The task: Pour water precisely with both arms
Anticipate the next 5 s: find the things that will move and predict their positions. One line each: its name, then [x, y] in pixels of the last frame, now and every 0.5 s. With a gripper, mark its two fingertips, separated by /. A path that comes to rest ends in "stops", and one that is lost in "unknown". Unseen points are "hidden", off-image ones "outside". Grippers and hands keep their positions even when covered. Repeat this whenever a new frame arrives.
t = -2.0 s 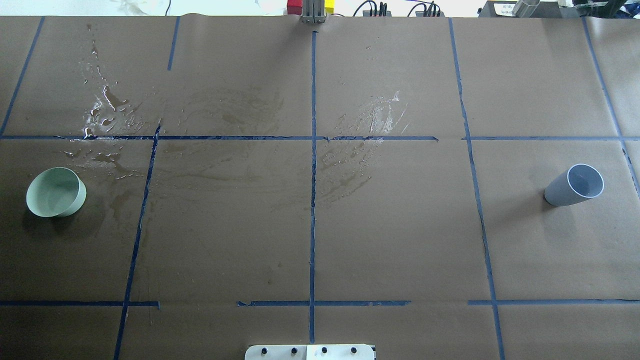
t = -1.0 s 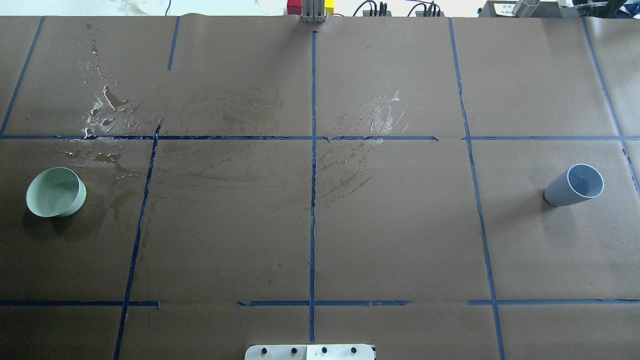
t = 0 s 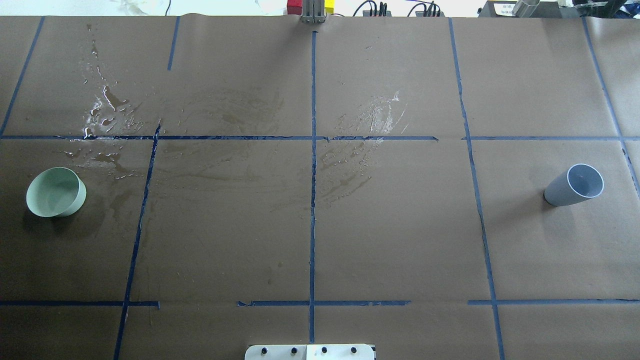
pale green bowl: [56, 192] [56, 192] [59, 192] [64, 192] [108, 178] [178, 154] [259, 157] [306, 168] [315, 171] stops
robot's left gripper: outside outside/[17, 171] [16, 191]/[49, 189] [38, 195]/[48, 195] [68, 184]/[69, 183] [144, 157]/[145, 157] [248, 169]/[249, 169] [292, 179]/[293, 179] [290, 181]/[293, 180] [274, 178]/[294, 173] [208, 170]/[250, 168]

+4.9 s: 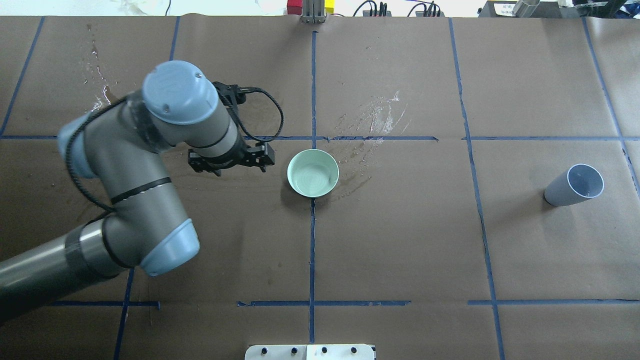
robot's left gripper: [221, 172]/[262, 168] [174, 171]/[218, 171] [173, 174]/[216, 173] stops
robot's right gripper: outside outside [603, 156]/outside [580, 183]/[620, 181] [573, 198]/[613, 195] [572, 203]/[612, 200] [562, 212]/[601, 210] [572, 213]/[611, 210] [571, 203]/[610, 201] [566, 200]/[604, 199] [559, 199]/[598, 198]

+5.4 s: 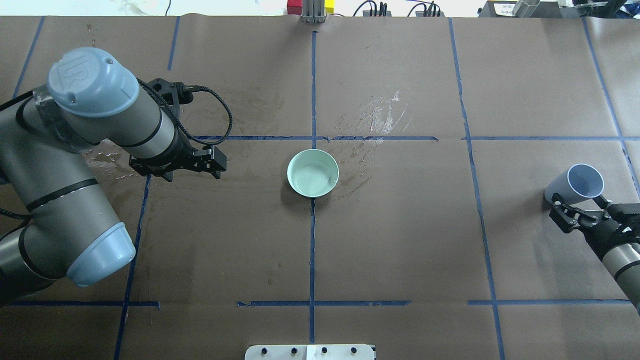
tall blue-grey cup: [574, 186] [574, 186] [574, 186] [574, 186] [574, 186] [574, 186] [571, 182] [570, 178] [561, 172] [523, 155] [479, 145]
robot's right gripper: [554, 196]/[592, 195] [551, 194]/[589, 193] [547, 193]/[585, 192] [543, 192]/[581, 191] [545, 190]/[583, 189] [548, 186]/[587, 185] [545, 183]/[580, 182] [546, 179]/[578, 179] [540, 172]/[571, 172] [496, 155]/[529, 150] [455, 145]/[489, 137]

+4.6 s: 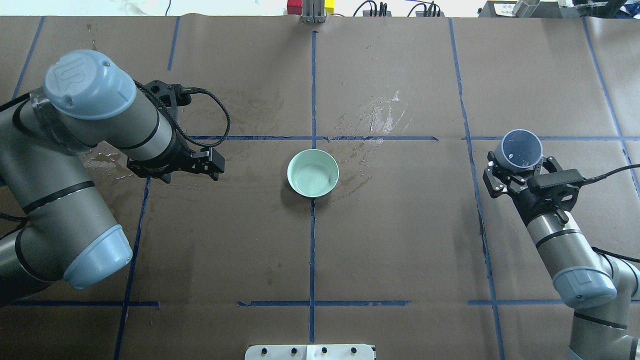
tall blue-grey cup: [517, 153] [473, 144] [427, 141] [400, 143] [377, 145] [356, 147] stops
robot's right gripper: [491, 154]/[524, 148] [448, 144]/[481, 136] [405, 145]/[438, 136] [378, 151]/[409, 139] [357, 153]/[384, 138] [351, 153]/[373, 136] [354, 154]/[372, 135] stops

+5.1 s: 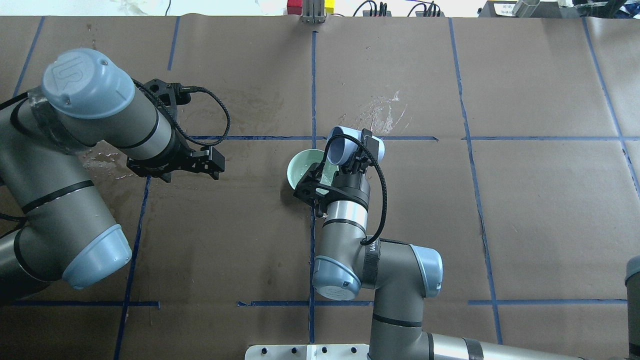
tall blue-grey cup: [356, 146] [346, 141] [349, 129] [375, 119] [438, 124] [501, 129] [553, 136] [566, 146] [570, 147] stops
robot's right gripper: [349, 152]/[366, 132] [340, 147]/[360, 127] [330, 137]/[359, 122] [357, 127]/[390, 118] [434, 120]/[467, 115] [504, 128]/[538, 124] [528, 142]/[559, 139] [542, 151]/[571, 148] [546, 150]/[576, 148] stops

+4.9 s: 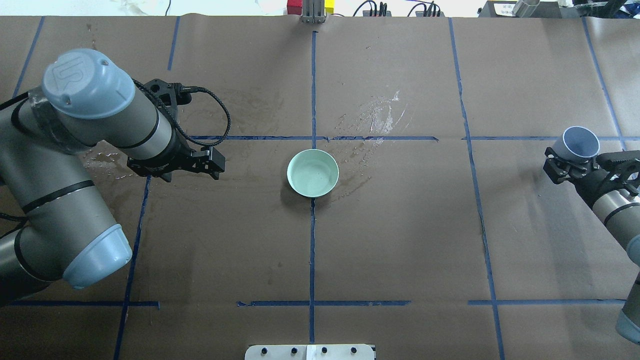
robot's right gripper: [547, 151]/[577, 148] [548, 152]/[578, 149] [548, 152]/[578, 149] [549, 151]/[580, 148] [549, 150]/[585, 148] [550, 146]/[586, 144] [558, 146]/[595, 143] [558, 142]/[595, 140] [562, 142]/[599, 136] [585, 120]/[623, 114] [624, 97]/outside

